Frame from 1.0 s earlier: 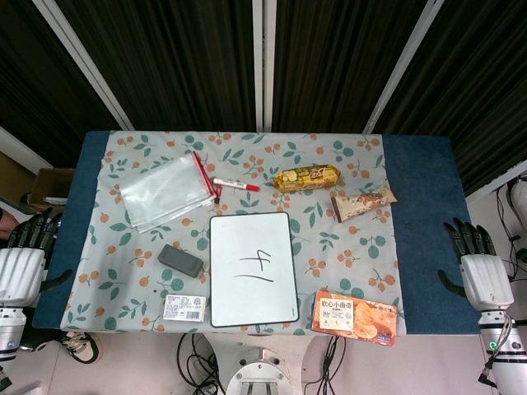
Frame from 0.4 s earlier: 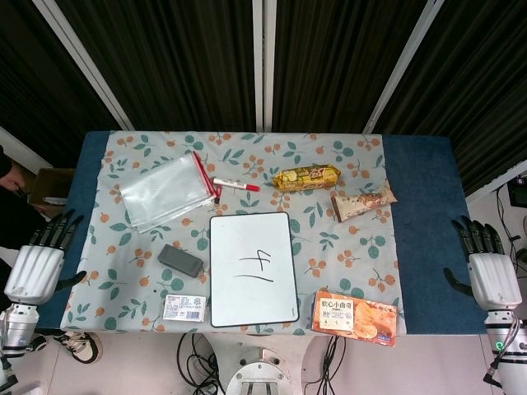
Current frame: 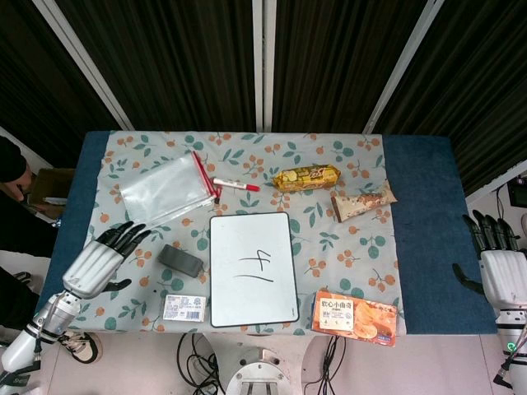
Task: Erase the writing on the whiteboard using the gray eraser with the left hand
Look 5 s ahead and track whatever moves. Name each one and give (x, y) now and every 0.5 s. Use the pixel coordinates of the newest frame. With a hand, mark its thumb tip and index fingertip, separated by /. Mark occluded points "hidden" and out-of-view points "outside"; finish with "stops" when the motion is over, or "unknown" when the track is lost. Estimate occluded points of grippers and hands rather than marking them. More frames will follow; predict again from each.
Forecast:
gray eraser: (180, 261) (180, 261) (180, 261) (180, 261) (181, 261) (183, 260) (192, 258) (222, 273) (238, 281) (250, 280) (258, 274)
left robot hand: (130, 281)/(150, 231) (158, 283)/(187, 246) (172, 272)/(194, 247) (174, 271)/(192, 250) (175, 270)/(191, 251) (177, 269)/(192, 250) (185, 267)/(199, 247) (214, 280)/(233, 261) (229, 289)/(251, 271) (241, 288)/(263, 270) (249, 282)/(271, 264)
right robot hand: (455, 264)/(464, 215) (467, 269)/(479, 221) (469, 268)/(480, 220) (465, 269)/(476, 221) (464, 268)/(475, 221) (464, 268)/(474, 221) (464, 268)/(474, 221) (472, 268)/(486, 221) (476, 267)/(491, 220) (483, 268)/(500, 220) (486, 267)/(503, 220)

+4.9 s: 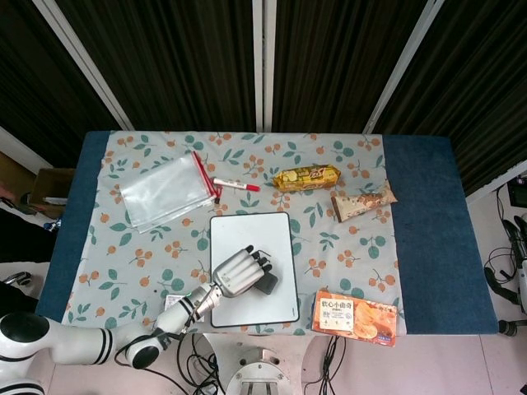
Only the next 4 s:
gray eraser: (258, 277) (258, 260) (257, 240) (257, 241) (248, 259) (228, 262) (188, 240) (162, 238) (165, 249)
left robot hand: (249, 285)/(271, 267) (251, 269)/(271, 249) (249, 250)/(268, 229) (250, 251)/(268, 229) (241, 267)/(261, 247) (221, 270)/(240, 249) (184, 252)/(197, 227) (158, 249)/(168, 224) (161, 259)/(172, 235)
right robot hand: (486, 267)/(503, 221) (485, 267)/(502, 220) (484, 267)/(500, 220) (482, 267)/(497, 220) (481, 268)/(496, 221) (480, 269)/(494, 222) (473, 268)/(486, 222) (465, 268)/(476, 221) (464, 269)/(475, 221)

